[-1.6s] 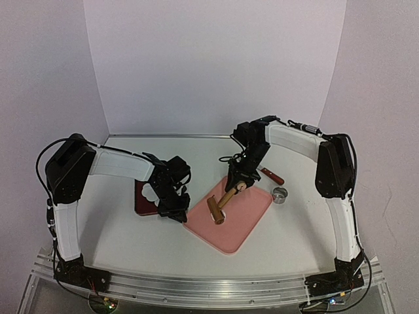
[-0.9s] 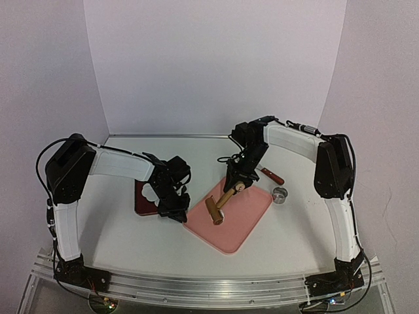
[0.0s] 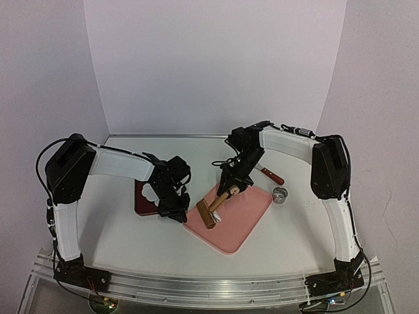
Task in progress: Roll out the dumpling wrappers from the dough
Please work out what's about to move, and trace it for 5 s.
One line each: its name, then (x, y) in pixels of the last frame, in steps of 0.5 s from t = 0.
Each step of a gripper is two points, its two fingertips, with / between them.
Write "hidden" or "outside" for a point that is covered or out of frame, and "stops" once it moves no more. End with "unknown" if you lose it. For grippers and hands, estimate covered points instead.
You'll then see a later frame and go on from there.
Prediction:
wooden dough roller: (215, 206) (214, 195) (219, 180) (232, 186) (230, 194) (228, 199) (227, 202) (218, 213) (216, 211) (225, 192) (236, 191)
pink cutting board: (228, 213) (228, 213) (228, 213) (228, 213) (228, 213) (228, 213) (228, 213) (229, 213) (230, 210) (232, 201) (232, 200)
white dough piece: (215, 216) (216, 215) (223, 213) (222, 213) (221, 213) (222, 213) (222, 213) (222, 215) (223, 212) (227, 204) (228, 202)
left gripper: (182, 222)/(187, 220) (180, 221)/(187, 219) (179, 215)/(191, 213) (181, 208)/(196, 206) (178, 216)/(193, 214) (181, 218)/(192, 218) (182, 219)/(189, 218) (183, 219)/(190, 218) (186, 217)/(192, 216) (192, 212)/(196, 210) (194, 210)/(198, 208)
right gripper: (219, 195)/(229, 198) (217, 184)/(229, 187) (222, 167)/(235, 171) (233, 174)/(244, 178) (230, 183)/(241, 186) (227, 189)/(237, 191) (226, 192)/(236, 193) (218, 201)/(229, 202) (218, 198)/(229, 200) (228, 178)/(241, 182) (239, 178)/(250, 182)

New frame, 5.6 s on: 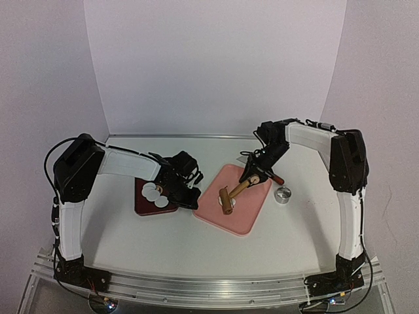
wooden dough roller: (236, 194) (239, 193) (242, 193) (241, 193) (237, 193) (233, 194) (225, 195) (221, 191) (234, 177) (247, 187) (248, 188)
left gripper: (194, 210)/(198, 208) (194, 210)/(198, 208) (194, 209)/(198, 208) (194, 209)/(198, 208) (194, 209)/(198, 208) (194, 209)/(198, 208) (194, 209)/(198, 208) (191, 215)/(196, 214) (197, 194)/(210, 192) (200, 189)/(214, 187) (202, 194)/(208, 193)
right gripper: (240, 182)/(250, 186) (243, 182)/(253, 187) (246, 182)/(256, 187) (246, 183)/(255, 188) (242, 183)/(251, 188) (237, 183)/(247, 188) (230, 184)/(240, 189) (227, 179)/(238, 184) (240, 165)/(251, 170) (250, 175)/(261, 181) (252, 176)/(263, 182)

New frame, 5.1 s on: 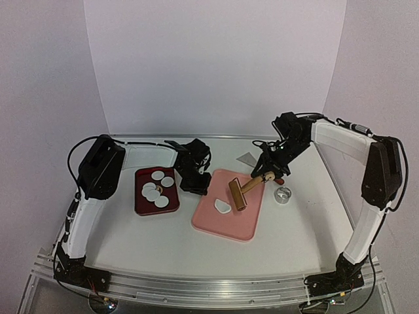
wooden dough roller: (248, 188) (239, 203) (237, 206) (234, 208) (232, 209) (235, 208) (238, 208) (232, 210) stops
pink cutting board: (228, 205) (230, 215) stops
white dough piece: (223, 206) (225, 218) (225, 218) (224, 219) (223, 220) (225, 220) (227, 219) (223, 220) stops
left gripper: (202, 195)/(207, 194) (203, 207)/(207, 205) stops
right gripper: (252, 177)/(263, 182) (242, 190)/(253, 195) (240, 194)/(250, 198) (237, 196)/(247, 200) (235, 198)/(246, 201) (239, 197)/(249, 201) (242, 196)/(252, 200) (235, 199)/(245, 202) stops

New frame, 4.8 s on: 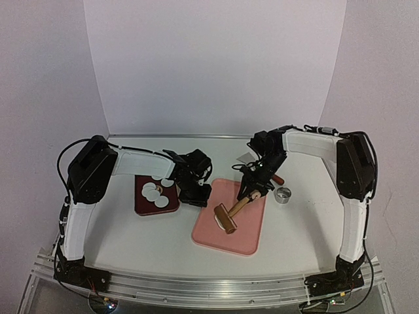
wooden dough roller: (234, 211) (233, 212) (234, 211) (234, 211) (227, 217) (235, 216) (244, 202) (246, 207) (241, 210) (239, 212) (247, 210)
white dough piece: (224, 221) (223, 222) (224, 222) (224, 222) (223, 221) (231, 220) (232, 219) (233, 219) (233, 220) (236, 220) (237, 219)
right gripper: (238, 200)/(248, 203) (236, 201)/(246, 204) (238, 200)/(249, 204) (238, 200)/(248, 203) (231, 205)/(241, 208) (239, 203)/(250, 206) (248, 188)/(259, 193) (249, 195)/(259, 198) (245, 198)/(255, 202) (242, 200)/(253, 204) (251, 198)/(260, 203)

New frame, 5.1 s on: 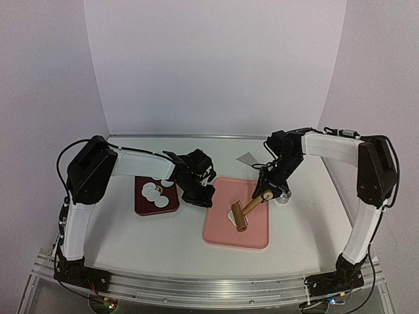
wooden dough roller: (249, 209) (244, 211) (246, 211) (245, 211) (250, 210) (252, 211) (242, 211) (251, 211) (240, 212) (255, 211) (248, 211)
right gripper: (253, 198)/(263, 203) (248, 199)/(258, 205) (251, 199)/(260, 204) (249, 200)/(259, 205) (254, 198)/(263, 204) (257, 199)/(266, 205) (247, 199)/(256, 205) (256, 200)/(266, 206) (245, 200)/(255, 206) (260, 199)/(270, 205) (253, 199)/(262, 205)

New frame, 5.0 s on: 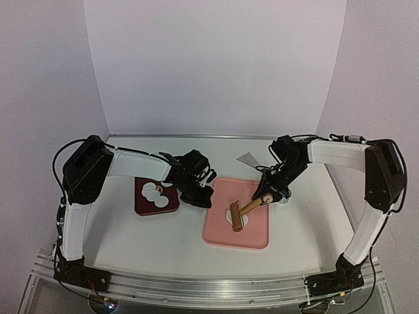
wooden dough roller: (247, 211) (250, 211) (243, 212) (245, 212) (248, 212) (252, 213) (247, 214) (242, 215) (238, 216) (249, 210) (259, 205)
pink cutting board: (236, 213) (236, 213) (236, 213) (236, 213) (236, 213) (236, 213) (236, 213) (236, 213) (237, 213) (243, 212) (249, 211)
white dough piece: (237, 218) (238, 218) (236, 219) (236, 219) (236, 219) (236, 219) (236, 219) (235, 220) (235, 220) (242, 219) (248, 219)
metal ring cutter: (283, 195) (283, 195) (283, 195) (283, 195) hidden hidden hidden hidden (283, 195) (287, 195) (292, 195)
right gripper: (252, 200)/(262, 205) (255, 200)/(264, 205) (247, 200)/(257, 206) (250, 201)/(260, 207) (253, 201)/(263, 207) (257, 201)/(267, 207) (252, 203)/(262, 208) (247, 204)/(257, 209) (243, 204)/(253, 210) (253, 198)/(263, 203) (263, 192)/(272, 197)

